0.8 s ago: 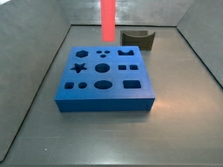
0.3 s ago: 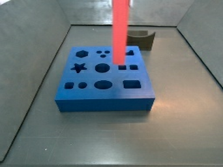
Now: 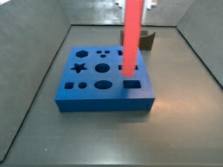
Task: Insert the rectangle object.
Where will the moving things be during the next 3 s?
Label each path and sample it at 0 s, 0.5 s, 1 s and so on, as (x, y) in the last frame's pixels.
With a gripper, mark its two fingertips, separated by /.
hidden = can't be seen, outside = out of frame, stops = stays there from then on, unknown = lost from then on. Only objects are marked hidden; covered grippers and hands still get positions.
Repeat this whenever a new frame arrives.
red rectangular peg: (132, 37) (134, 41) (134, 45) (134, 46) (134, 51) (135, 60) (135, 69)
gripper: (144, 22)/(123, 21) (147, 29)/(129, 25) (142, 33)/(129, 27) (137, 36)/(129, 28) (134, 40)/(131, 32) (139, 49)/(136, 40) (138, 61)/(135, 52)

